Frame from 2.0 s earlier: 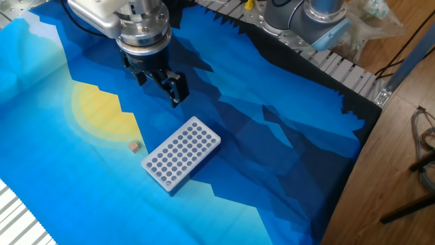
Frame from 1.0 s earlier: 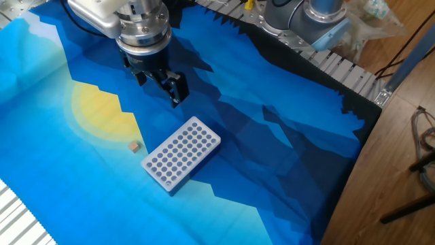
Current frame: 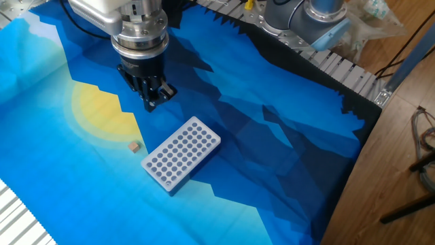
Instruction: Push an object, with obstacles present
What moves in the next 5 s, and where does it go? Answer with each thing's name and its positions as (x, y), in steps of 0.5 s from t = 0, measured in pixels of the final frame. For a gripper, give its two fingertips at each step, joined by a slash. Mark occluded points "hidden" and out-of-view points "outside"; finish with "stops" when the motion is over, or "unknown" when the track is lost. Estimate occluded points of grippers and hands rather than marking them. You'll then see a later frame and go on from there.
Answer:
gripper: (151, 106)/(151, 106) (150, 107)/(150, 107) (150, 108)/(150, 107) (150, 108)/(150, 107) (150, 108)/(150, 108) (150, 108)/(150, 108) (149, 107)/(149, 107) (148, 107)/(148, 107) (149, 107)/(148, 107) (158, 98)/(158, 98) (162, 96)/(161, 96)

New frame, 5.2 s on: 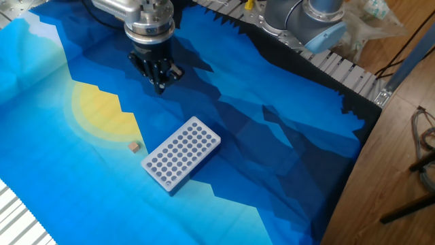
gripper: (161, 89)/(160, 89) (161, 81)/(161, 81) (164, 82)/(164, 81) (163, 82)/(163, 82) (162, 81)/(161, 81) (158, 88)/(157, 88) (152, 110)/(152, 110) (159, 113)/(159, 113) (149, 127)/(148, 127) (142, 148)/(141, 148) (143, 144)/(143, 144)

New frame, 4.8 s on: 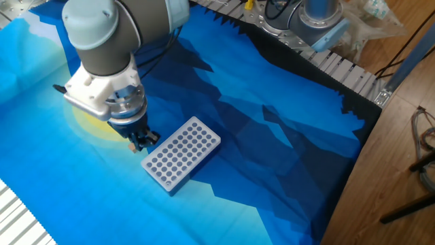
small wooden cube: (135, 147) (135, 147) (135, 147) (135, 147) (135, 147) (135, 147) (133, 148) (129, 153) (123, 162) (120, 167) (118, 173)
gripper: (141, 147)/(141, 147) (144, 141)/(144, 141) (147, 136)/(147, 136) (142, 132)/(142, 132) (140, 133)/(140, 133) (143, 137)/(142, 137) (140, 139)/(139, 139) (135, 144)/(134, 143) (130, 152)/(130, 151) (125, 161)/(125, 160) (124, 164)/(124, 164)

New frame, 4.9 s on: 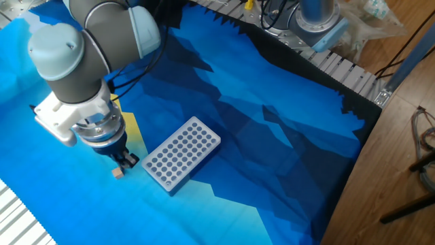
small wooden cube: (118, 173) (118, 173) (118, 173) (118, 173) (118, 173) (120, 175) (121, 175) (122, 176) (127, 179) (133, 184) (139, 190)
gripper: (125, 166)/(125, 165) (117, 158)/(117, 158) (110, 160)/(109, 159) (109, 155)/(108, 155) (106, 159)/(106, 159) (111, 170)/(111, 169) (115, 173)/(115, 173) (116, 172)/(116, 172) (122, 173)/(122, 173) (128, 178)/(128, 178) (134, 185)/(134, 185)

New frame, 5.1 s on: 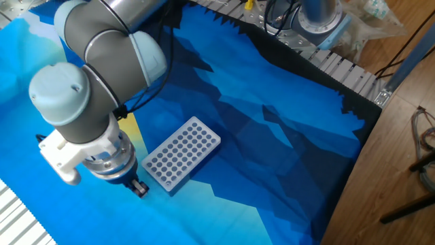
small wooden cube: (140, 191) (147, 199) (155, 207) (163, 212) (172, 215) stops
gripper: (136, 186)/(135, 186) (141, 194)/(141, 194) (148, 202)/(147, 202) (156, 207)/(156, 207) (165, 209)/(165, 209) (171, 209)/(171, 209) (156, 210)/(156, 209) (145, 211)/(145, 211) (137, 210)/(136, 210) (141, 212)/(140, 212) (147, 216)/(146, 216)

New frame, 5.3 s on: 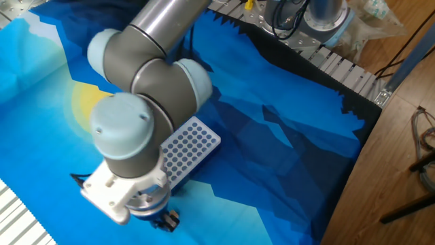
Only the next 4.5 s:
white test tube rack: (181, 154) (181, 154) (181, 154) (184, 149) (188, 144) (190, 142) (191, 142) hidden hidden (198, 135)
gripper: (157, 222)/(156, 221) (165, 229)/(164, 229) (172, 221)/(171, 221) (177, 208)/(177, 208) (184, 203)/(184, 203) (193, 203)/(192, 203) (195, 200)/(194, 200) (183, 200)/(183, 200) (191, 191)/(190, 191) (203, 186)/(203, 185)

